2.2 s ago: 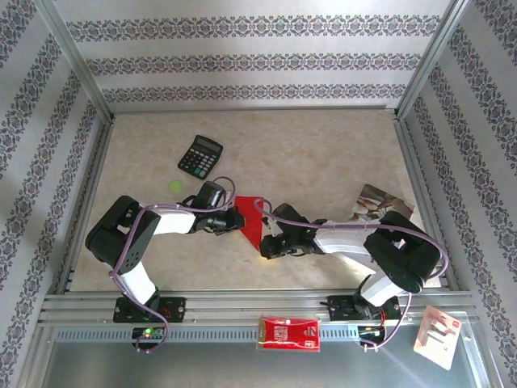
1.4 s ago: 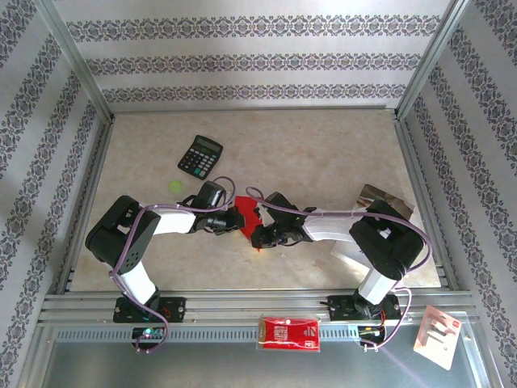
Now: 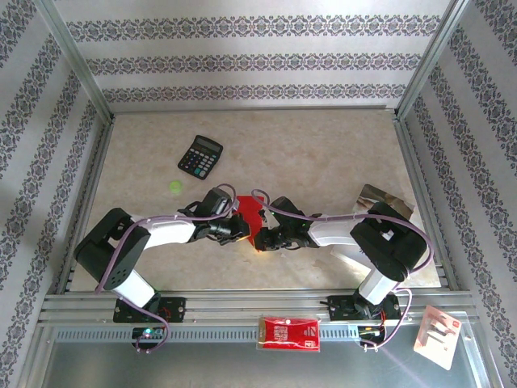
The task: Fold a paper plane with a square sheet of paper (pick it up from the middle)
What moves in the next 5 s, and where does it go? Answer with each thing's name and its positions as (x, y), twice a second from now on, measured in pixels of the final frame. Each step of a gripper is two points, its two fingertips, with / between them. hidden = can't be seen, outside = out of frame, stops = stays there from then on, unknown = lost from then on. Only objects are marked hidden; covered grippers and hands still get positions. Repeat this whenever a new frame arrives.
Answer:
red folded paper: (251, 218) (251, 218) (251, 218) (251, 218) (251, 218) (251, 218) (253, 227) stops
robot's left gripper: (250, 234)/(250, 234) (251, 237)/(251, 237) (251, 236)/(251, 236) (245, 229)/(245, 229) (242, 224)/(242, 224) (233, 212)/(233, 212) (221, 211)/(227, 208) (227, 232)/(235, 228) (232, 242)/(242, 237) (237, 236)/(245, 232) (240, 234)/(246, 231)
robot's right gripper: (256, 246)/(256, 246) (256, 246)/(256, 246) (257, 246)/(257, 246) (256, 246)/(257, 246) (256, 247)/(257, 247) (257, 247)/(257, 247) (264, 260)/(264, 259) (262, 238)/(264, 237) (267, 239)/(267, 239) stops

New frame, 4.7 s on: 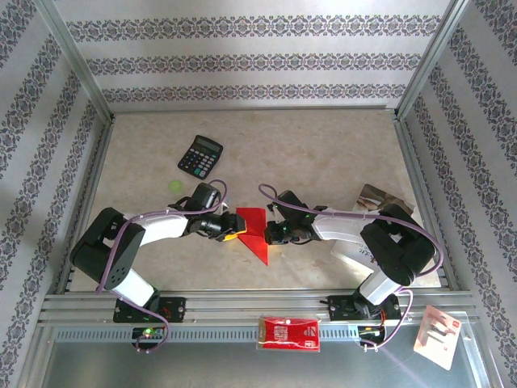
robot's left gripper: (238, 234)/(246, 230) (241, 232)/(244, 231) (241, 230)/(241, 230) (241, 228)/(241, 228) (240, 230)/(240, 230) (241, 230)/(241, 230) (240, 231)/(240, 231) (240, 231)/(240, 231) (240, 231)/(240, 231) (237, 232)/(239, 230) (222, 223)/(226, 219)
robot's right gripper: (267, 239)/(267, 239) (267, 239)/(267, 239) (261, 228)/(267, 226) (247, 245)/(257, 238) (246, 250)/(256, 245) (248, 248)/(257, 244) (250, 248)/(257, 244) (250, 247)/(256, 244) (252, 246)/(254, 245) (254, 244)/(254, 244) (258, 239)/(258, 239)

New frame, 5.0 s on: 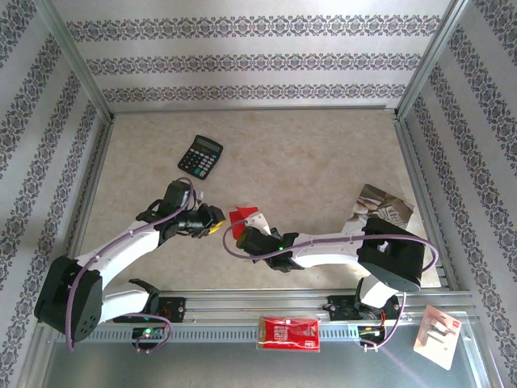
robot's left gripper: (222, 223)/(226, 220) (234, 234)/(235, 233) (242, 232)/(242, 232) (244, 231)/(244, 231) (242, 232)/(243, 231) (242, 230)/(242, 230) (240, 231)/(241, 231) (241, 227)/(243, 226) (255, 224)/(256, 223) (258, 224)/(260, 223) (254, 219)/(257, 218)

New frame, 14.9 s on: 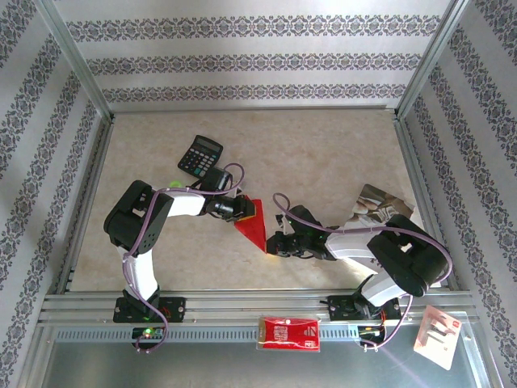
robot's right gripper: (266, 249)/(266, 249) (266, 248)/(268, 248) (266, 242)/(270, 242) (255, 243)/(257, 242) (259, 241)/(261, 241) (262, 240)/(263, 240) (264, 242)/(264, 242) (263, 243)/(264, 243) (264, 243)/(265, 243) (262, 247)/(262, 247) (265, 247)/(265, 247)

